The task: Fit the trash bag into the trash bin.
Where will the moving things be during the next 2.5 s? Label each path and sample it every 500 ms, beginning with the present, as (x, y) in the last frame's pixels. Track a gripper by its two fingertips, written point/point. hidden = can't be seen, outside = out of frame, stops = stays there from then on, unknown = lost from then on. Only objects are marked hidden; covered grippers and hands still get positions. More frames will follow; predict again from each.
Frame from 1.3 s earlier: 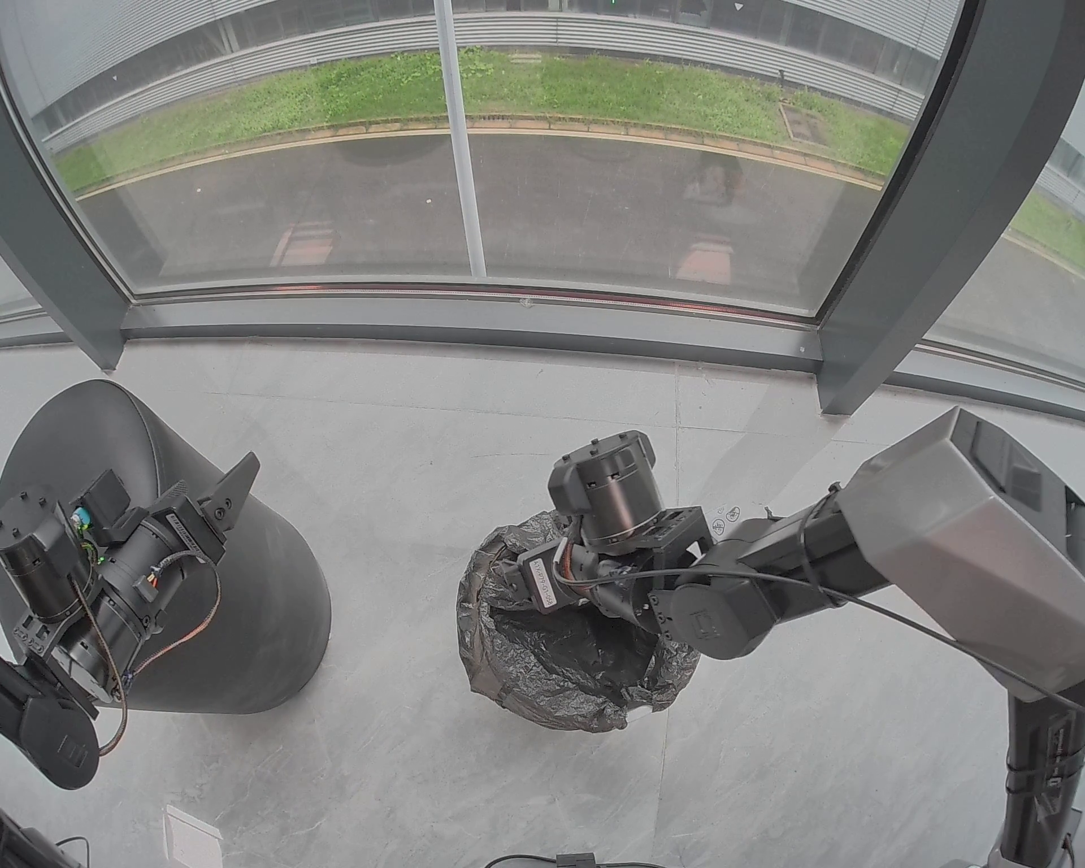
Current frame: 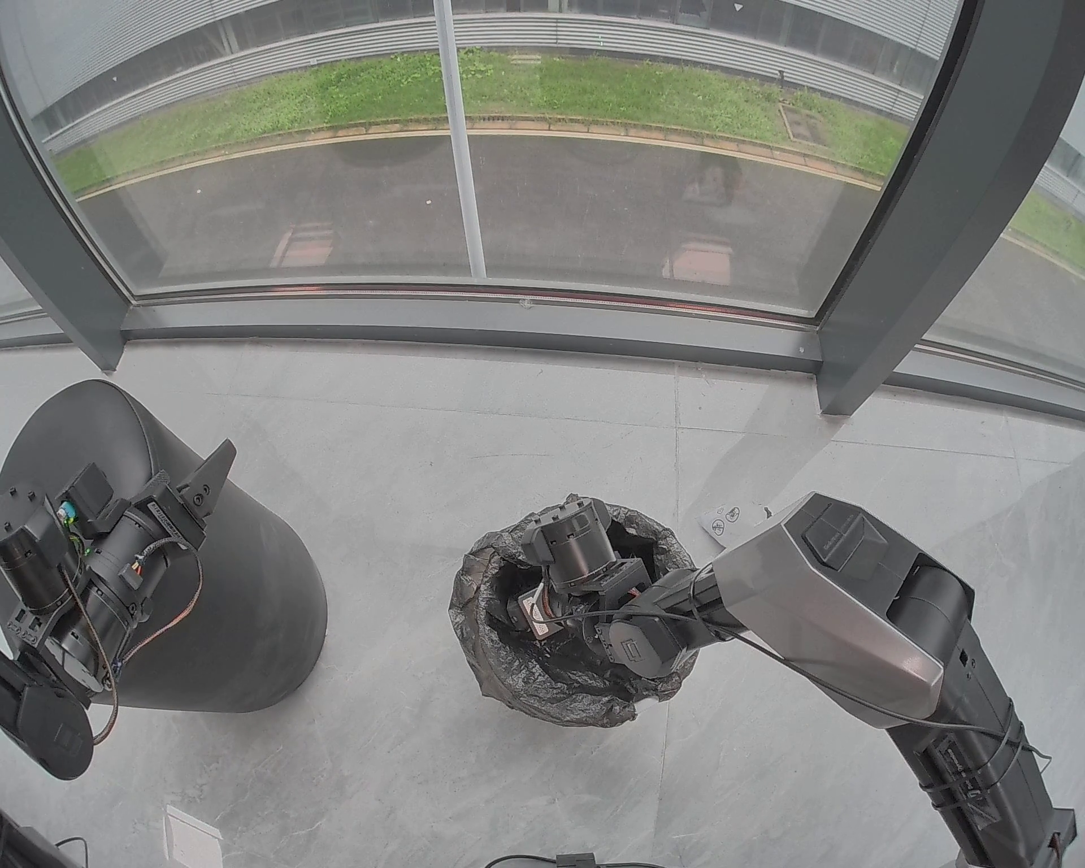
robot's left gripper: (171, 500)/(233, 470) (173, 503)/(234, 473) (174, 504)/(235, 475) (174, 507)/(235, 477) (176, 512)/(237, 482) (180, 518)/(242, 490)
robot's right gripper: (517, 598)/(589, 562) (532, 609)/(602, 574) (536, 600)/(608, 564) (519, 614)/(604, 573) (679, 565)/(760, 538) (747, 534)/(814, 517)

